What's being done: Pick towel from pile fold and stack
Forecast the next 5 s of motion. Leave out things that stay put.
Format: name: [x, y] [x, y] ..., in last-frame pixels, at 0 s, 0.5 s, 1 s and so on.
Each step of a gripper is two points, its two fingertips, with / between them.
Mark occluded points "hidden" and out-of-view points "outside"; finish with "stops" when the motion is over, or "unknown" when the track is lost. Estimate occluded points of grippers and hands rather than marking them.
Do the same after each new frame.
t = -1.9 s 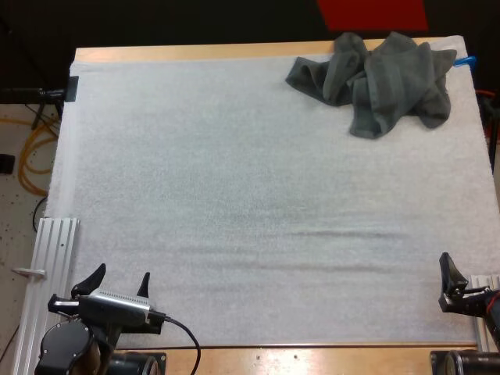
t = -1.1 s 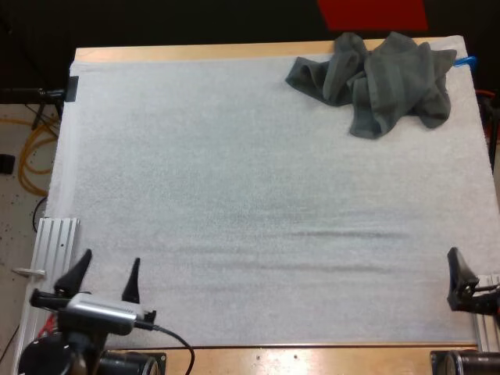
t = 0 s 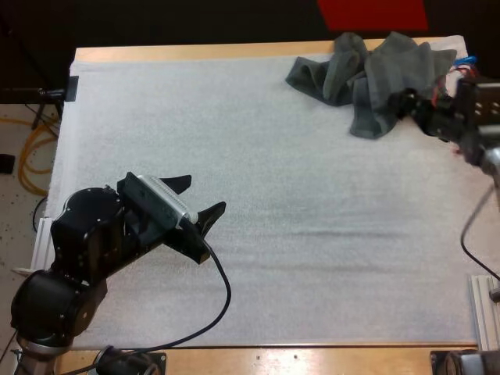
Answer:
dark grey towel: [395, 87] [393, 84] [392, 82] [416, 68] [401, 165] [347, 223] [286, 204] [249, 190] [247, 183] stops
robot's left gripper: [192, 184]/[223, 204] [194, 186]/[224, 205] [195, 182]/[225, 199] [195, 177]/[226, 195] [194, 213]/[222, 233] [169, 262]/[198, 287] [168, 263]/[197, 288] [168, 264]/[197, 287] [164, 261]/[194, 283] stops
robot's right gripper: [390, 103]/[431, 109] [364, 97]/[398, 108] [379, 93]/[380, 94] [421, 21]/[422, 21] [410, 153]/[411, 152] [362, 292]/[364, 291] [249, 226]/[250, 226] [202, 148]/[230, 133] [270, 183]/[299, 157] [294, 232]/[318, 209] [290, 231]/[304, 218]

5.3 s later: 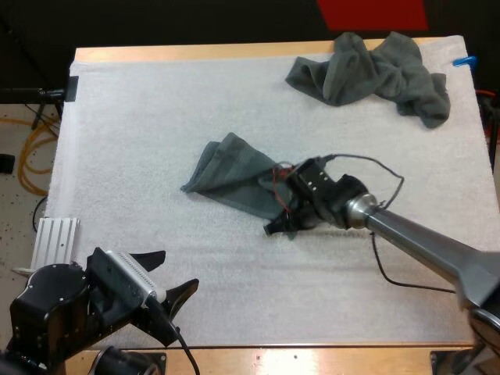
dark grey towel: [246, 181] [267, 203] [288, 224] [296, 233] [296, 232] [296, 231] [286, 228] [278, 258] [279, 244] [281, 217] [282, 209]
robot's left gripper: [164, 261]/[194, 283] [167, 259]/[196, 280] [182, 251]/[211, 267] [233, 231]/[258, 239] [243, 221]/[270, 232] [256, 223]/[256, 224] [206, 158]/[206, 158] [198, 225]/[198, 225] [206, 247]/[206, 247] [222, 215]/[222, 215] [207, 198]/[239, 205]
robot's right gripper: [290, 211]/[290, 211] [317, 262]/[318, 262] [328, 256]/[328, 256] [351, 278]/[351, 278] [350, 277]/[350, 277] [354, 273]/[354, 273] [394, 234]/[394, 234] [353, 247]/[353, 247] [336, 206]/[336, 206] [332, 154]/[333, 153] [331, 132]/[365, 118]

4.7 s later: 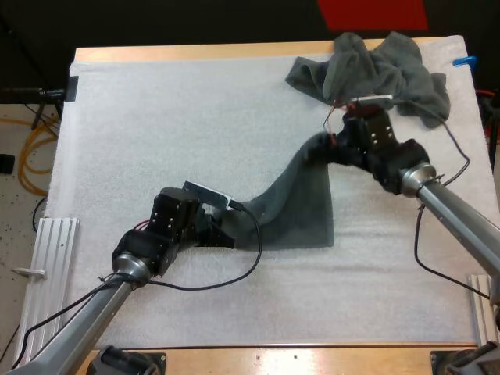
dark grey towel: [281, 208] [282, 210] [282, 210] [282, 210] [282, 210] [284, 210] [290, 213] [299, 216] [303, 219] [306, 245] [310, 293]
robot's left gripper: [218, 215]/[227, 216] [200, 192]/[233, 201] [164, 235]/[200, 243] [161, 241]/[197, 249] [160, 241]/[196, 249] [161, 240]/[197, 248] [197, 240]/[229, 244] [227, 248]/[255, 249] [251, 251]/[252, 251] [242, 252]/[242, 252] [217, 303]/[217, 303]
robot's right gripper: [326, 139]/[346, 130] [345, 141]/[382, 126] [371, 214]/[409, 204] [341, 244]/[370, 243] [316, 232]/[337, 238] [328, 237]/[329, 237] [353, 250]/[353, 250] [355, 250]/[356, 250] [356, 247]/[356, 247] [381, 227]/[382, 227] [405, 270]/[406, 270]

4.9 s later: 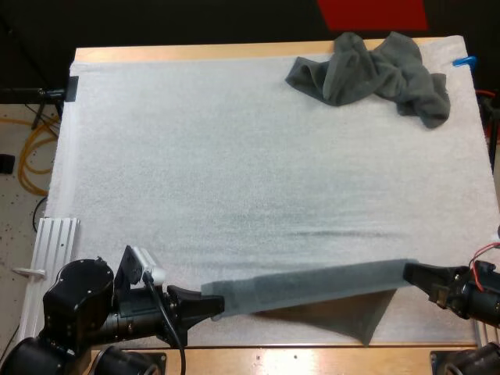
dark grey towel: [315, 295] [293, 286] [289, 257] [287, 249] [284, 240] [282, 232] stops
robot's left gripper: [218, 304]/[218, 304] [227, 267]/[227, 267] [238, 201]/[238, 201] [228, 184]/[230, 183] [226, 144]/[245, 135] [184, 146]/[219, 154] [143, 222]/[190, 233] [151, 252]/[195, 258] [151, 248]/[195, 255] [156, 249]/[199, 257] [182, 265]/[221, 267]
robot's right gripper: [407, 266]/[407, 265] [376, 243]/[376, 243] [345, 189]/[345, 189] [347, 173]/[348, 173] [347, 112]/[371, 120] [368, 151]/[397, 147] [392, 250]/[430, 243] [369, 291]/[401, 289] [329, 289]/[361, 290] [333, 284]/[349, 285] [342, 284]/[343, 284]

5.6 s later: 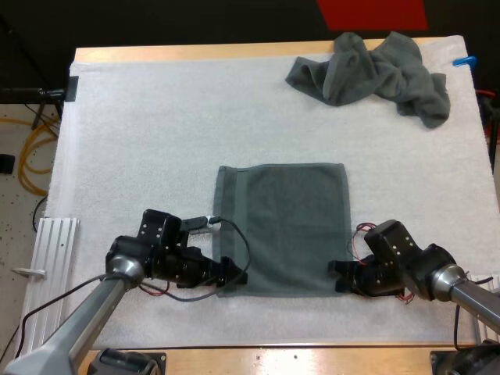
dark grey towel: [282, 231] [282, 231] [282, 237] [282, 235] [282, 221] [281, 208] [281, 206] stops
robot's left gripper: [216, 279]/[248, 270] [227, 281]/[254, 270] [239, 280]/[240, 279] [233, 285]/[234, 285] [230, 225]/[231, 224] [226, 198]/[226, 198] [221, 194]/[227, 190] [214, 153]/[226, 149] [181, 165]/[209, 170] [161, 221]/[197, 221] [161, 221]/[197, 221]
robot's right gripper: [342, 284]/[343, 284] [342, 284]/[343, 284] [342, 284]/[342, 284] [339, 284]/[340, 284] [340, 227]/[340, 227] [342, 203]/[343, 203] [335, 188]/[342, 192] [321, 142]/[343, 141] [352, 157]/[386, 149] [369, 202]/[405, 196] [347, 196]/[373, 197]

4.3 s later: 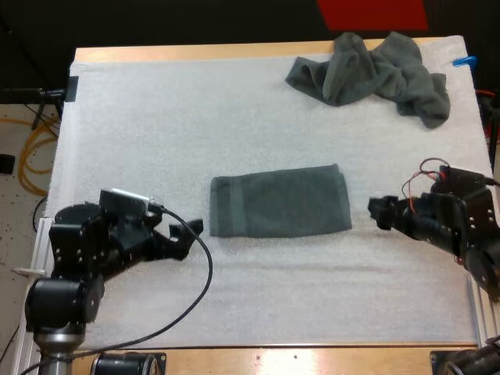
dark grey towel: [280, 203] [280, 203] [280, 203] [280, 203] [320, 206] [339, 207] stops
robot's left gripper: [164, 217]/[199, 219] [161, 221]/[197, 221] [161, 221]/[197, 221] [161, 219]/[197, 219] [164, 219]/[199, 220] [164, 219]/[199, 220] [165, 220]/[200, 220] [165, 219]/[200, 220] [219, 205]/[250, 201] [275, 202]/[308, 193] [303, 211]/[338, 201]
robot's right gripper: [373, 206]/[409, 200] [358, 192]/[388, 191] [339, 193]/[363, 194] [332, 203]/[347, 202] [377, 205]/[378, 205] [412, 193]/[413, 193] [339, 200]/[339, 200] [313, 201]/[331, 197] [332, 190]/[364, 175] [376, 205]/[416, 188] [384, 208]/[426, 191]

